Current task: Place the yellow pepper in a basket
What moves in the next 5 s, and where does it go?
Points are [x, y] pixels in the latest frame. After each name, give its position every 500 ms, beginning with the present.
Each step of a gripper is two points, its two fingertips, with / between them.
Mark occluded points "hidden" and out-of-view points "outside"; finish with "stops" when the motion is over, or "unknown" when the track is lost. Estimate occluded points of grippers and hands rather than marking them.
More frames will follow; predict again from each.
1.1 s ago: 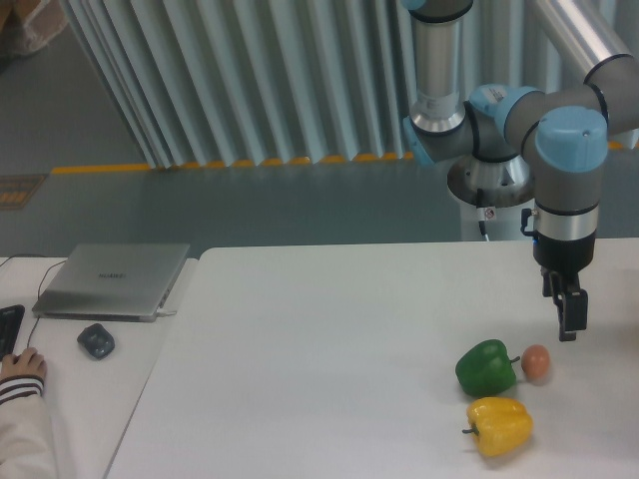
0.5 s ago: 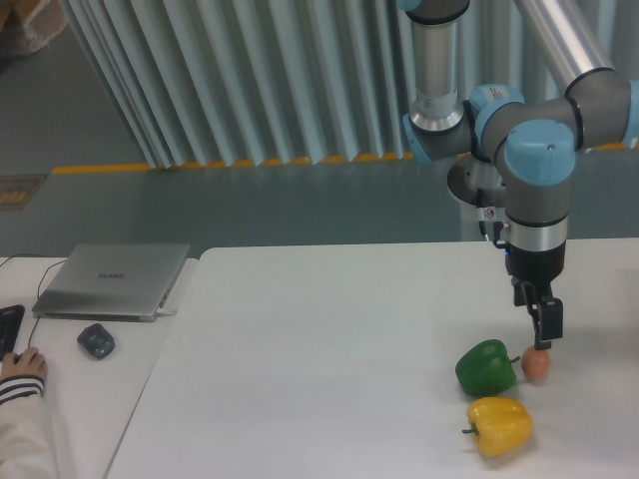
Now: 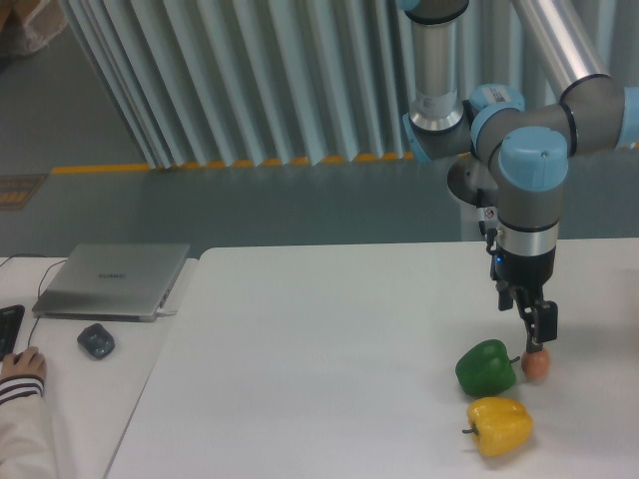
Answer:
yellow bell pepper: [499, 426] [499, 426] [499, 426] [499, 426] [499, 426] [499, 426] [499, 426] [495, 423] [506, 396] [537, 349] [597, 323]
gripper: [532, 348]/[505, 310] [530, 358]/[488, 326] [514, 387]/[461, 362] [528, 412]/[491, 376] [528, 420]/[491, 384] [524, 436]/[487, 399] [516, 441]/[481, 403] [506, 435]/[486, 414] [512, 404]/[491, 388] [543, 358]/[525, 339] [607, 337]/[594, 316]

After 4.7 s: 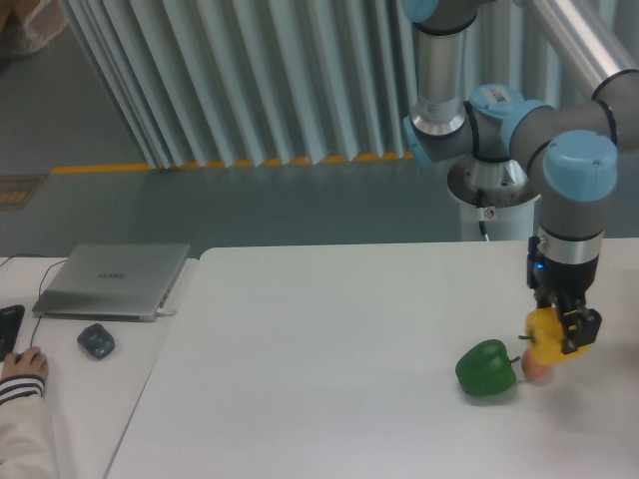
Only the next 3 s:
yellow bell pepper: [555, 335] [618, 316] hidden hidden hidden hidden hidden
gripper: [557, 346]/[542, 326] [627, 327]/[615, 306] outside outside outside outside outside

